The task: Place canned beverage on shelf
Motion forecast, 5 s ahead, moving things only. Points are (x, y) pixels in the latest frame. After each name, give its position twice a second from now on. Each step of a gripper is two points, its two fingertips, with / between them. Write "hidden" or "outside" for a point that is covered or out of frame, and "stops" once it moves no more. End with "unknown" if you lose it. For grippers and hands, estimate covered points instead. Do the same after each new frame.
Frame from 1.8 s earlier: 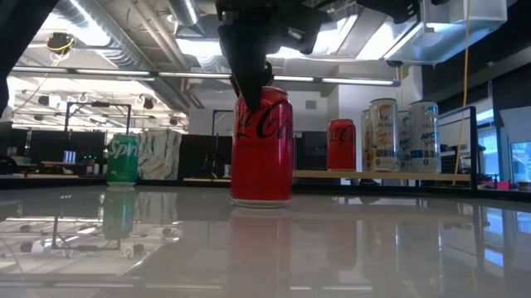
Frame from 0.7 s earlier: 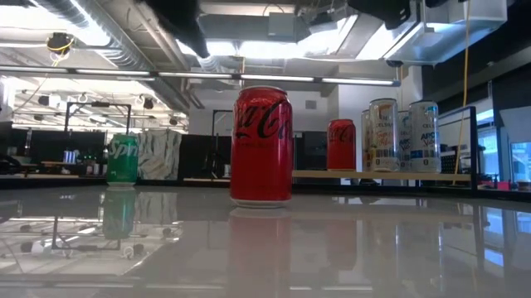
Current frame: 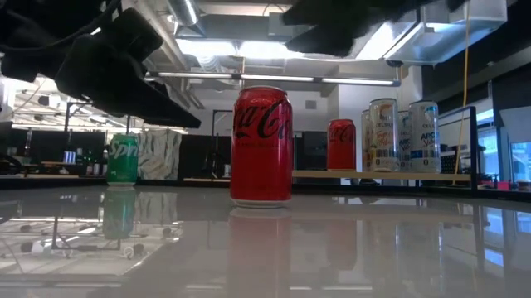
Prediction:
red Coca-Cola can: (261, 147) (261, 147) (261, 147) (275, 134) (313, 101) (343, 79) (344, 101) (345, 123) (344, 136) (345, 140) (345, 142)
robot's right gripper: (285, 23)/(289, 49) (247, 74)/(257, 95) (250, 111)/(260, 127) (251, 116)/(259, 127) (305, 54)/(307, 66) (333, 62)/(337, 65) (337, 103)/(339, 104) (336, 112)/(340, 112) (333, 123)/(337, 122) (334, 127)/(338, 125) (335, 129)/(341, 124)

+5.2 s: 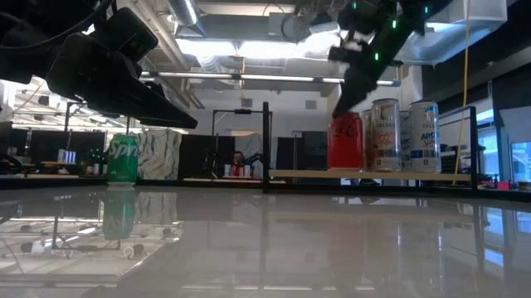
green Sprite can: hidden hidden hidden hidden hidden hidden hidden (522, 152) (494, 152) (452, 147) (410, 141)
robot's left gripper: (197, 125)/(182, 117) (198, 120)/(183, 110) (201, 111)/(182, 95) (201, 111)/(182, 95) (202, 110)/(186, 95) stops
robot's right gripper: (333, 117)/(338, 113) (395, 50)/(391, 66) (491, 44)/(481, 59) outside outside outside outside (519, 119)/outside (479, 126)/(489, 136) (459, 131)/(464, 139) (391, 104)/(400, 112)

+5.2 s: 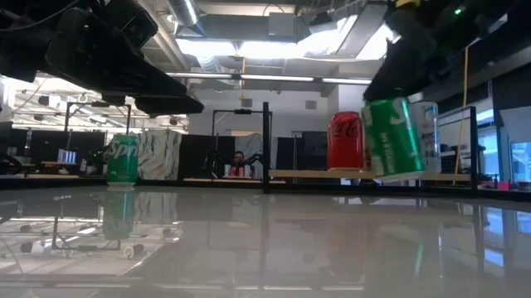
green Sprite can: (393, 139) (351, 153) (340, 157) (339, 157) (339, 157) (339, 157) (336, 157) (334, 156) (334, 156) (328, 157) (321, 156)
robot's left gripper: (203, 108)/(186, 93) (203, 108)/(186, 93) (203, 108)/(186, 92) (214, 96)/(203, 71) (296, 122)/(310, 105) (303, 150)/(325, 138) (296, 152)/(320, 142) (275, 161)/(300, 158) (316, 136)/(332, 111) (308, 147)/(330, 132) (298, 151)/(320, 139)
robot's right gripper: (367, 97)/(379, 102) (328, 118)/(347, 121) (313, 104)/(336, 108) (365, 85)/(379, 85) (389, 144)/(405, 137) (366, 145)/(380, 137) (358, 146)/(368, 140) (359, 150)/(362, 146) (353, 143)/(367, 135) (341, 141)/(354, 136) (342, 147)/(351, 145)

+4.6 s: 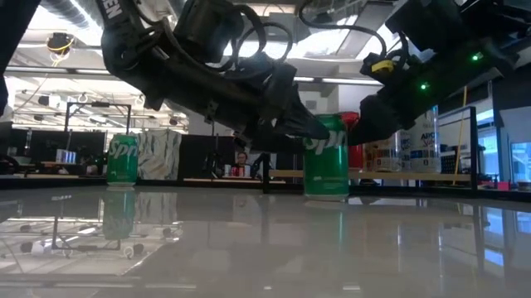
green Sprite can: (326, 157) (319, 156) (319, 156) (319, 156) (319, 156) (319, 156) (319, 148) (317, 104) (305, 88) (301, 120) (304, 130)
robot's left gripper: (304, 149)/(327, 136) (295, 148)/(315, 135) (288, 85)/(298, 63) (305, 90)/(316, 70) (321, 112)/(332, 98) (324, 126)/(335, 116) (323, 142)/(333, 136) (327, 84)/(335, 74) (301, 81)/(307, 75) (302, 111)/(308, 106) (306, 121)/(311, 117)
robot's right gripper: (342, 143)/(354, 138) (343, 144)/(353, 142) (351, 123)/(359, 123) (353, 30)/(360, 43) (351, 38)/(358, 49) (350, 40)/(355, 51) (350, 40)/(355, 51) (347, 31)/(352, 41) (351, 43)/(355, 50) (353, 52)/(359, 51) (354, 53)/(359, 50)

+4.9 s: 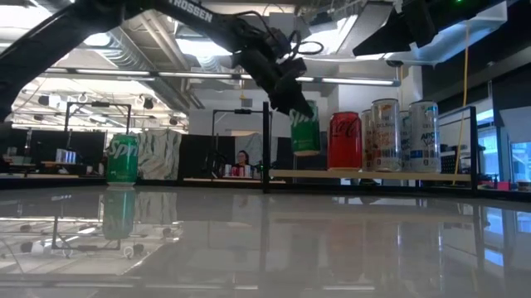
green Sprite can: (304, 128) (304, 139) (302, 144) stops
robot's left gripper: (306, 119)/(311, 115) (307, 128)/(312, 124) (304, 134)/(310, 133) (304, 135)/(311, 134) (304, 135)/(312, 134) (302, 109)/(312, 104) (249, 79)/(261, 72) (178, 83)/(195, 83) (138, 99)/(160, 103) (123, 116)/(147, 127) (119, 127)/(145, 137)

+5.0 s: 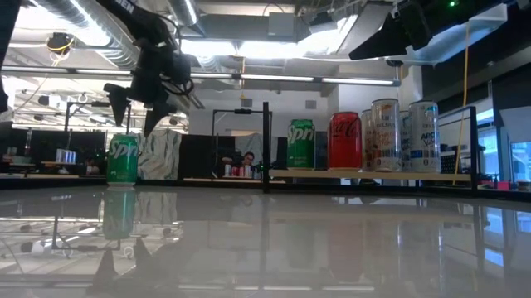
green Sprite can: (123, 160) (123, 160) (124, 160) (128, 160) (141, 160) (168, 160) (191, 159) (219, 133) (258, 95) (299, 59) (297, 93)
robot's left gripper: (119, 127)/(145, 137) (116, 130)/(142, 141) (118, 141)/(145, 152) (122, 144)/(145, 152) (136, 146)/(147, 151) (167, 146)/(173, 149) (193, 141)/(195, 144) (216, 127)/(219, 126) (257, 57)/(260, 47) (290, 48)/(296, 39) (295, 85)/(301, 82)

